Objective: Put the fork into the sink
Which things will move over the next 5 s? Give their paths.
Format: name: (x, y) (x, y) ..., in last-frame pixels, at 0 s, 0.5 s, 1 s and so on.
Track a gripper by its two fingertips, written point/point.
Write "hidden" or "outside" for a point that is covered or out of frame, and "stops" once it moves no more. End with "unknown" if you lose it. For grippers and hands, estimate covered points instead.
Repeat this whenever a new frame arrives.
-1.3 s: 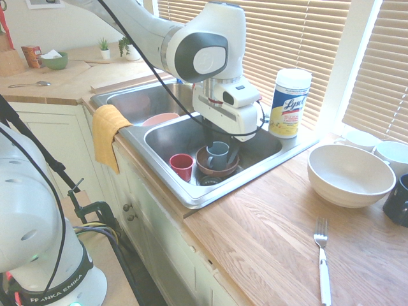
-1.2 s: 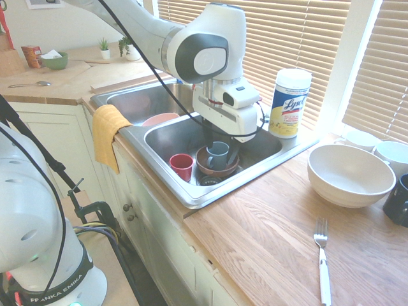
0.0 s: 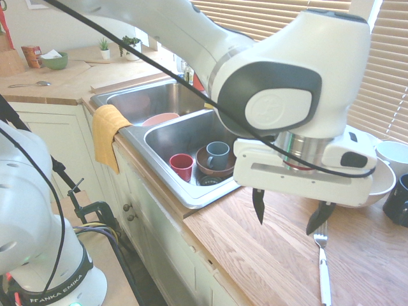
white-handled fork: (323, 263) (323, 263) (323, 263) (323, 263) (322, 267) (331, 222) (333, 173) (269, 150) (232, 147) (228, 163) (230, 170)
gripper: (308, 229)/(265, 220) (349, 278)/(301, 263) (354, 291)/(307, 274) (335, 286)/(305, 274) (327, 289)/(315, 284) (334, 279)/(331, 278) (340, 194)/(338, 193) (258, 143)/(257, 142) (229, 148)/(228, 148) (224, 168)/(223, 167) (226, 174)/(225, 173)

